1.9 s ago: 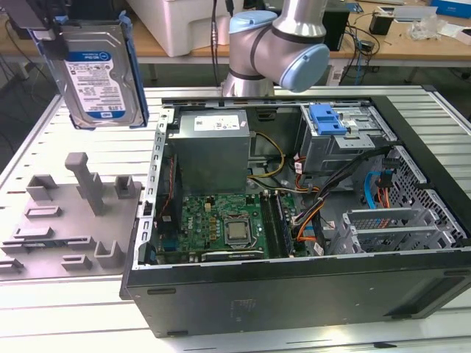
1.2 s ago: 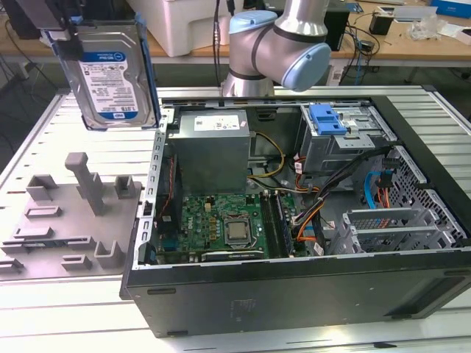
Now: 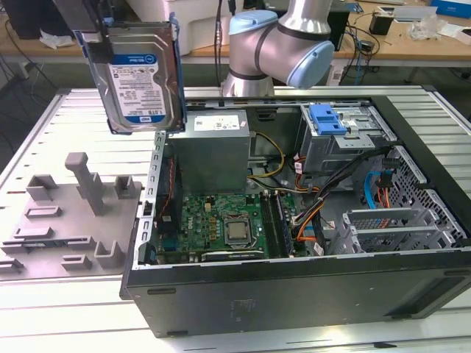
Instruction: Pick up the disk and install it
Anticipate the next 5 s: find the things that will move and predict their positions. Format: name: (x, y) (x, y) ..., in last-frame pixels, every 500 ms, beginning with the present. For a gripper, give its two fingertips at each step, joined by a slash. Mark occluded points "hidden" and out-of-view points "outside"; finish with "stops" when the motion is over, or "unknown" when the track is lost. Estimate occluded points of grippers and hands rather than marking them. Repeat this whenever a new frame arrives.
hard drive in blue caddy: (138, 79) (152, 81) (164, 83) (176, 85) (186, 87) (196, 90) (207, 93) (218, 96) (229, 99) (240, 102) (257, 108)
gripper: (105, 53)/(100, 62) (119, 55)/(115, 65) (135, 58)/(132, 69) (145, 60)/(143, 71) (155, 62)/(152, 73) (165, 64)/(163, 75) (174, 65)/(173, 77) (188, 69)/(188, 81) (199, 72)/(199, 85) (211, 76)/(212, 89) (229, 81)/(232, 95)

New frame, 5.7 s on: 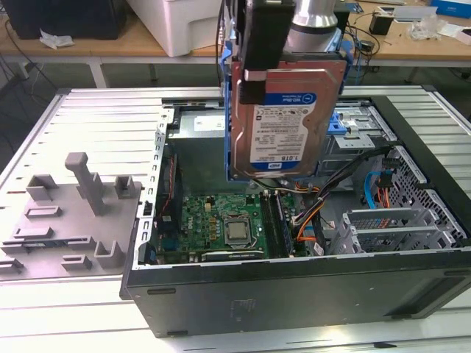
hard drive in blue caddy: (282, 117) (285, 117) (288, 118) (291, 118) (294, 118) (311, 119) (332, 120) (352, 122) (371, 124) (387, 127) (404, 130)
gripper: (248, 87)/(251, 102) (250, 88)/(254, 103) (250, 88)/(254, 103) (251, 88)/(255, 103) (258, 88)/(262, 102) (273, 88)/(278, 102) (290, 89)/(296, 103) (322, 90)/(331, 105) (358, 93)/(369, 108) (386, 95)/(400, 111) (401, 99)/(415, 115)

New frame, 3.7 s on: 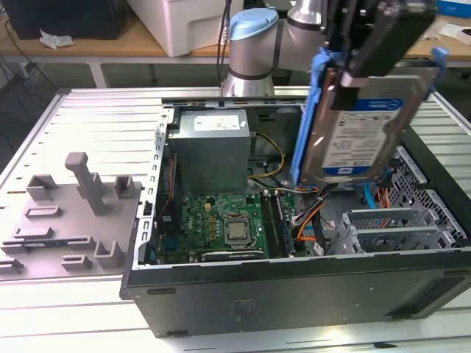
hard drive in blue caddy: (361, 122) (377, 125) (394, 128) (411, 131) (427, 134) (432, 135) stops
gripper: (334, 91)/(344, 106) (369, 94)/(381, 109) (393, 96)/(407, 112) (403, 100)/(418, 117) (407, 103)/(423, 119) (408, 103)/(423, 119) (411, 103)/(427, 119) stops

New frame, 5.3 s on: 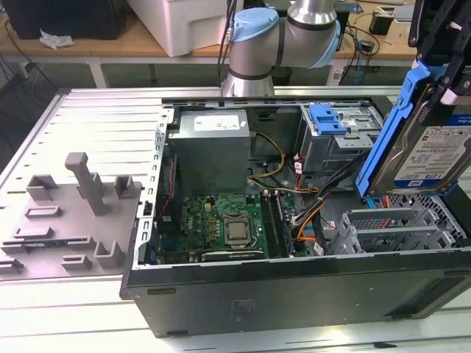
hard drive in blue caddy: (436, 133) (437, 134) (437, 134) (438, 135) (438, 136) (438, 137) (437, 138) (436, 139) (435, 140) stops
gripper: (413, 102)/(428, 119) (414, 102)/(429, 119) (416, 103)/(431, 120) (416, 103)/(431, 120) (416, 104)/(431, 121) (415, 105)/(430, 122) (415, 106)/(430, 123) (414, 107)/(429, 125) (413, 109)/(428, 126) stops

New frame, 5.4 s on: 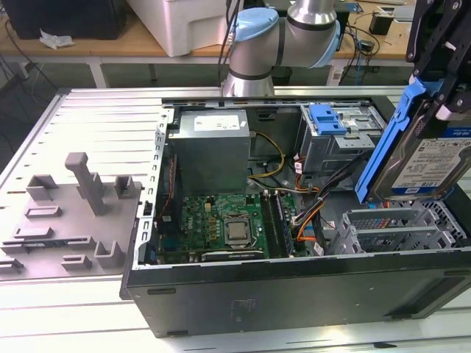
hard drive in blue caddy: (432, 144) (431, 146) (430, 147) (429, 149) (428, 151) (427, 152) (427, 153) (426, 155) stops
gripper: (411, 114)/(425, 131) (409, 117)/(423, 134) (408, 118)/(422, 136) (408, 120)/(421, 137) (407, 122)/(420, 139) (406, 124)/(419, 141) (405, 125)/(418, 142) (405, 126)/(418, 144) (404, 128)/(417, 146) stops

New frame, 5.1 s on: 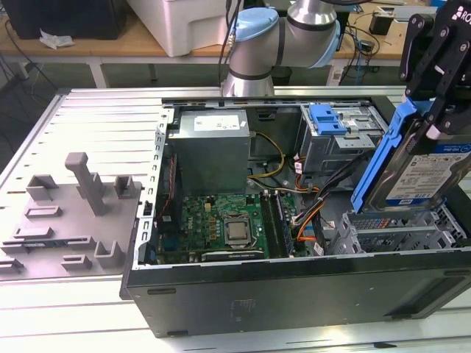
hard drive in blue caddy: (425, 158) (425, 159) (425, 160) (425, 162) (425, 163) (425, 164) (425, 164) stops
gripper: (404, 130)/(417, 148) (404, 131)/(417, 149) (404, 133)/(417, 151) (404, 136)/(417, 154) (404, 136)/(417, 154) (404, 137)/(417, 155) (404, 137)/(417, 155) (403, 138)/(416, 156) stops

